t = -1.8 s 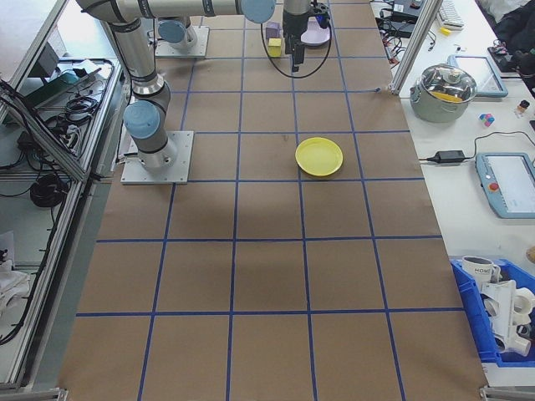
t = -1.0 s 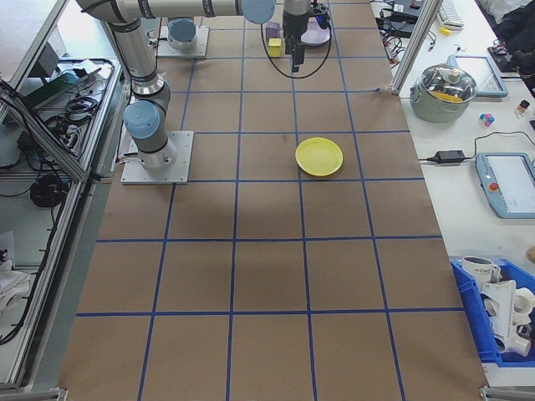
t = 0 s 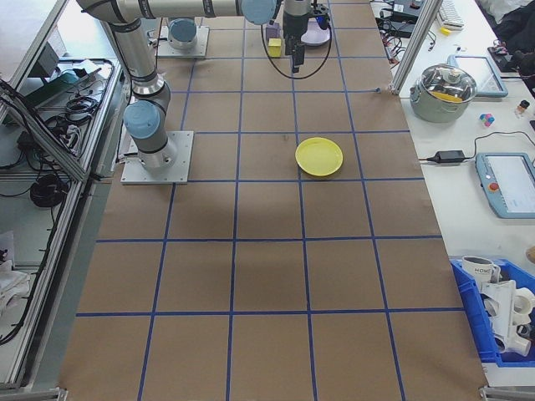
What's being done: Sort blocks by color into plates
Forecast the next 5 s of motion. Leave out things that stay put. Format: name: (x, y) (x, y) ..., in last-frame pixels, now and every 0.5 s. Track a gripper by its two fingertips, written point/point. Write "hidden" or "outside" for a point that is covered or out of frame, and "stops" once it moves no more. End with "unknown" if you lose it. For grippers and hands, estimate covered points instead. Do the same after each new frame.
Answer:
purple block: (273, 31) (273, 31) (273, 31) (273, 31) (273, 31) (286, 28) (299, 25) (312, 23) (314, 26) stops
robot's left gripper: (275, 16)/(272, 25) (276, 20)/(274, 29) (275, 23)/(273, 32) (274, 31)/(273, 33) (273, 30)/(273, 32) (286, 7)/(286, 11) (307, 10)/(307, 13) (312, 16)/(313, 19) (312, 18)/(313, 24) (314, 15)/(316, 24) (317, 9)/(319, 19)

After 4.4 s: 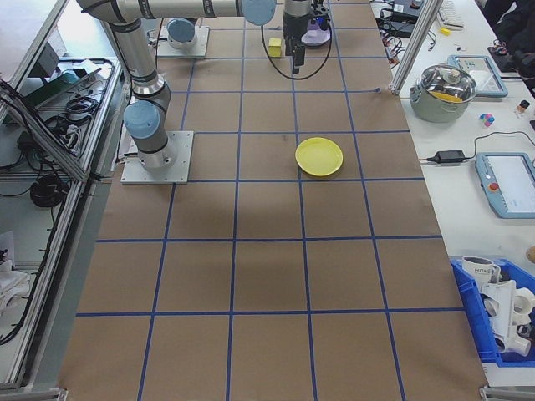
yellow block: (274, 48) (274, 48) (274, 48) (274, 48) (274, 48) (274, 48) (274, 48) (274, 48) (272, 47) (270, 50) (271, 66)
robot's left gripper: (314, 16)/(315, 25) (317, 12)/(318, 21) outside/(320, 9) outside/(320, 9) (302, 18)/(303, 28) (285, 30)/(283, 39) (278, 38)/(276, 47) (276, 48)/(275, 50) (275, 46)/(275, 47) (270, 48)/(270, 48) (270, 71)/(270, 71)

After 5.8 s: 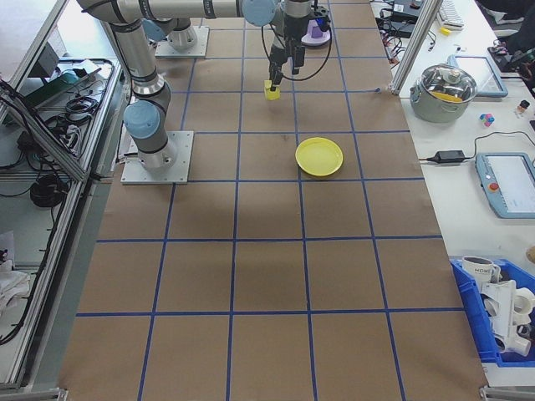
yellow block: (272, 89) (275, 95) (278, 99) (278, 99) (278, 99) (278, 99) (278, 99) (278, 99) (278, 99) (283, 102) (294, 109)
robot's left gripper: (271, 84)/(274, 92) (277, 89)/(281, 98) (282, 81)/(286, 90) (300, 40)/(302, 48) (300, 5)/(302, 15) outside outside stops
robot's right gripper: (289, 57)/(295, 73) (288, 57)/(294, 73) (289, 57)/(296, 73) (289, 60)/(295, 77) (285, 72)/(292, 87) (280, 75)/(289, 88) (276, 79)/(284, 94) (274, 85)/(282, 100) (277, 100)/(277, 101) (280, 99)/(280, 99) (293, 92)/(293, 92)

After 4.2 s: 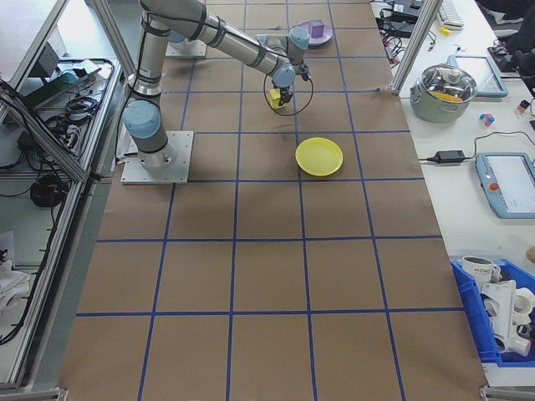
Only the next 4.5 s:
yellow block: (278, 99) (289, 105) (300, 112) (310, 121) (319, 138) (327, 155) (329, 159) stops
robot's right gripper: (278, 101)/(278, 101) (285, 95)/(285, 95) (302, 100)/(302, 100) (313, 126)/(313, 126) (318, 142)/(322, 149) (321, 138)/(328, 154) (320, 130)/(327, 146) (297, 92)/(301, 110) (279, 65)/(280, 83) (277, 63)/(278, 81)

